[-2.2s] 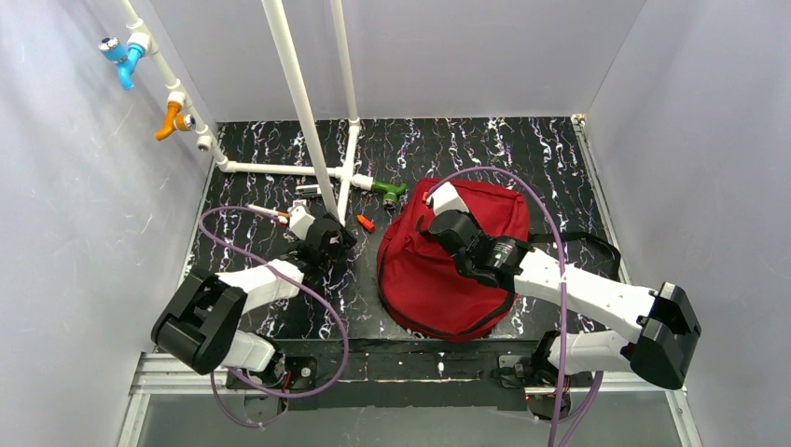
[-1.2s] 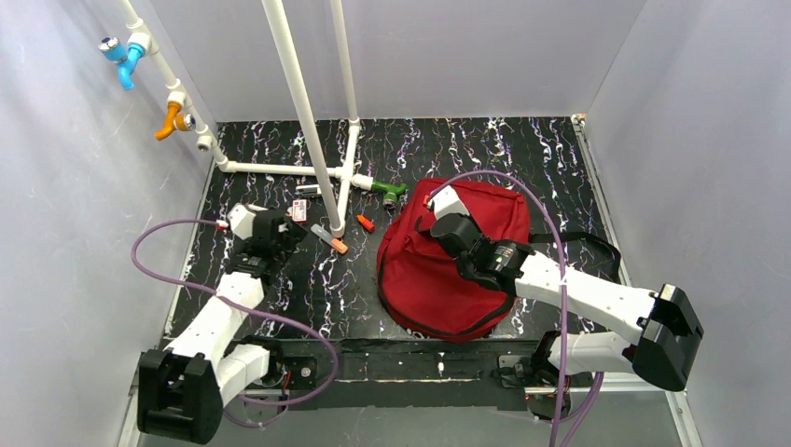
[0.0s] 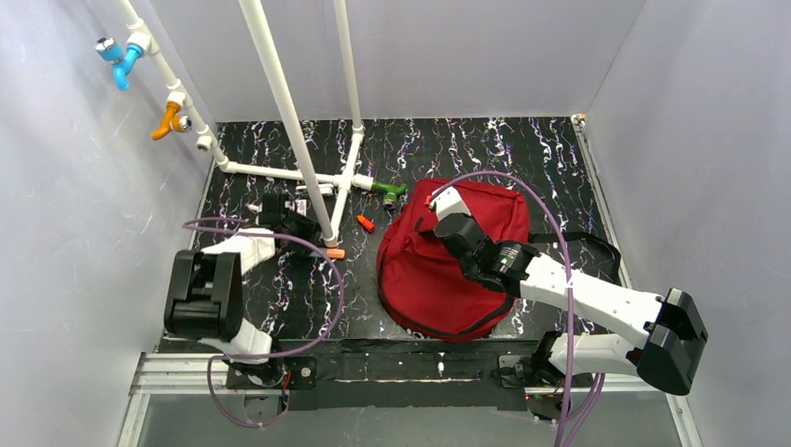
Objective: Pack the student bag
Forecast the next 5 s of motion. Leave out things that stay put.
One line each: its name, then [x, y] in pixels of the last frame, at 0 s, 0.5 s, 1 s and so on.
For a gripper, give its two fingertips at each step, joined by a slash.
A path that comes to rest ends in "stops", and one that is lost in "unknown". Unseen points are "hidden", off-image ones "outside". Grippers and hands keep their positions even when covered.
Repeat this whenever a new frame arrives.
gray highlighter with orange cap: [323, 252] [324, 270] [324, 273] [326, 274] [340, 273] [385, 263] [429, 253] hidden hidden hidden hidden
left gripper: [320, 227]/[314, 242] [322, 252]/[313, 269] [335, 269]/[320, 283] [338, 273]/[321, 285] [350, 272]/[334, 282] [391, 258]/[380, 268] [431, 244]/[425, 254] [442, 239]/[437, 249] [443, 236]/[438, 247] [440, 236]/[436, 248] [432, 235]/[431, 252]

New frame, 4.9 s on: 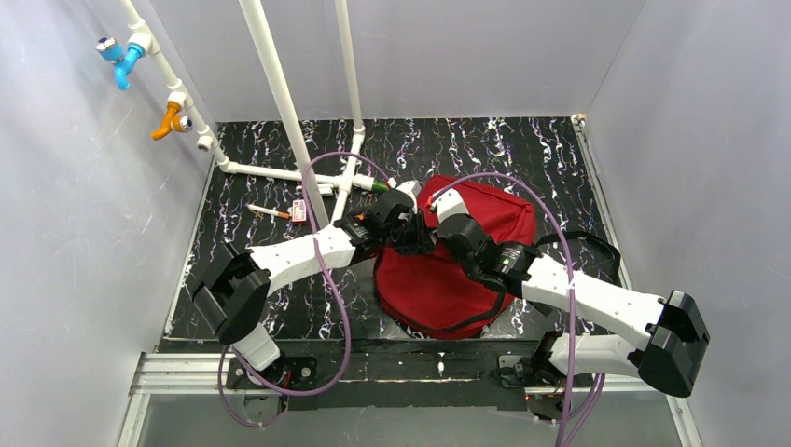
small orange-red marker: hidden hidden hidden hidden hidden hidden [372, 233] [392, 241] [416, 255] hidden hidden
left gripper: [434, 237]/[431, 252] [428, 230]/[429, 252] [419, 223]/[423, 250] [394, 218]/[392, 237] [412, 193]/[401, 218] [402, 203]/[390, 221] [378, 225]/[369, 231] [399, 233]/[390, 239] [424, 245]/[415, 252] [445, 246]/[437, 255] [450, 235]/[445, 247]

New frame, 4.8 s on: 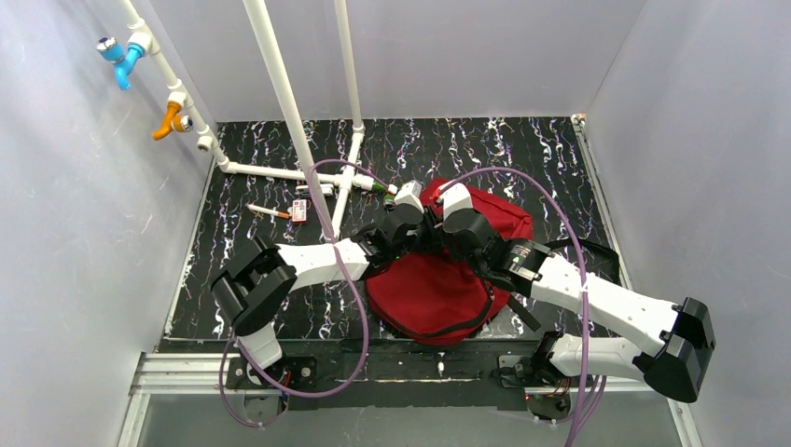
small red and white box: [299, 210] [299, 210] [299, 210] [299, 210] [299, 210] [300, 212] [300, 214] [301, 216] [296, 236] [314, 263] [388, 279]
left gripper: [450, 237]/[445, 247] [450, 232]/[446, 247] [412, 225]/[421, 255] [341, 242]/[350, 280] [274, 217]/[293, 248] [274, 211]/[287, 233] [288, 210]/[291, 225] [301, 210]/[295, 216] [301, 228]/[291, 233] [319, 255]/[310, 263] [395, 271]/[386, 281]

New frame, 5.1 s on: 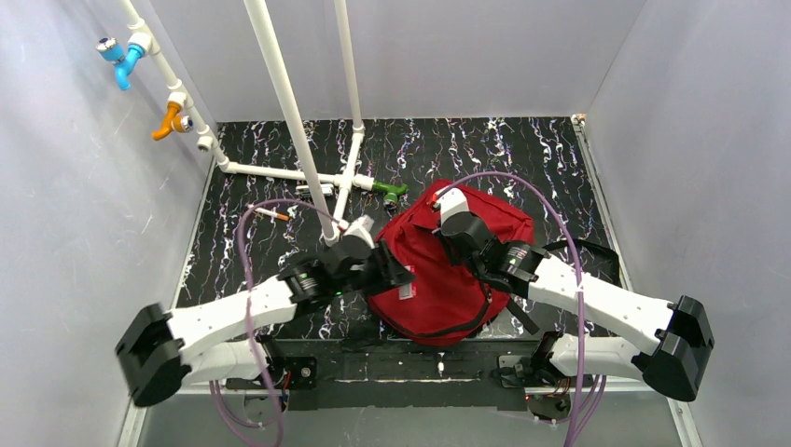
small red and white box: [404, 283] [430, 261] [444, 248] [452, 243] hidden hidden hidden hidden hidden hidden hidden
left gripper: [413, 274]/[403, 284] [436, 253]/[427, 263] [449, 240]/[441, 251] [455, 236]/[446, 247] [432, 210]/[447, 247] [417, 206]/[432, 258] [395, 235]/[405, 281] [358, 247]/[361, 289] [296, 220]/[310, 262] [251, 194]/[276, 222] [261, 199]/[272, 220]

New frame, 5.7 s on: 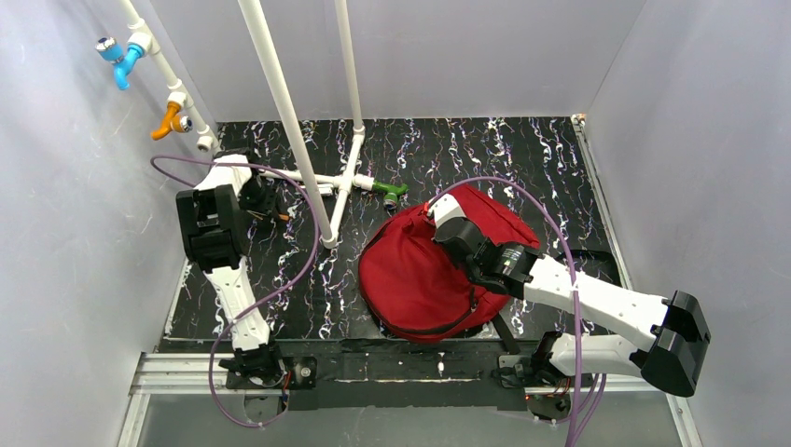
white pen with orange cap: [268, 211] [269, 230] [298, 260] [367, 282] [435, 270] [456, 259] hidden hidden hidden hidden hidden
left gripper: [274, 206]/[267, 217] [276, 226]/[268, 237] [305, 263]/[297, 273] [372, 292]/[363, 301] [438, 282]/[430, 290] [456, 263]/[449, 272] [450, 241]/[442, 251] [445, 231]/[439, 245] [425, 239]/[434, 267] [343, 245]/[360, 283] [285, 231]/[303, 260]

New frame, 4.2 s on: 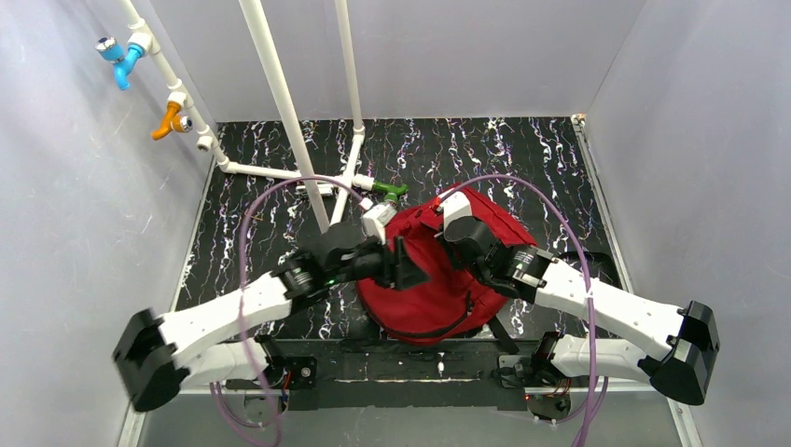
white stapler: [314, 190] [314, 190] [314, 190] [314, 190] [314, 190] [314, 190] [311, 194] [302, 206] [309, 234] [349, 261] [415, 266]
left gripper: [403, 243]/[426, 279] [314, 246]/[328, 285] [273, 223]/[292, 248] [279, 194]/[287, 220] [291, 174]/[290, 200] [301, 174]/[299, 195] [302, 187]/[301, 199] [294, 199]/[291, 210] [303, 223]/[297, 233] [347, 245]/[338, 255] [416, 251]/[407, 259]

